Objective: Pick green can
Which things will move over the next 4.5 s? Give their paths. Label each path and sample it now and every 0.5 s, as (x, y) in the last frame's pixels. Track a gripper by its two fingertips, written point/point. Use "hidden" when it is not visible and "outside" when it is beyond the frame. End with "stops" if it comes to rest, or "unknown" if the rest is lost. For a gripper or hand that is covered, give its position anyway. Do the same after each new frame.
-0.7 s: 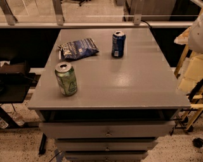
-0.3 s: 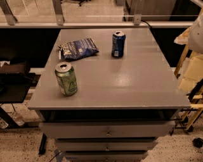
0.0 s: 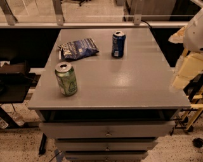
robot gripper: (169, 40)/(172, 91) (144, 38)/(147, 87) (129, 37)/(134, 86) (120, 37)/(126, 85) (106, 39)/(113, 87) (90, 44)/(97, 90) (74, 49)/(80, 93) (63, 57)/(68, 91) (59, 62)/(63, 86) (59, 64)/(61, 83)

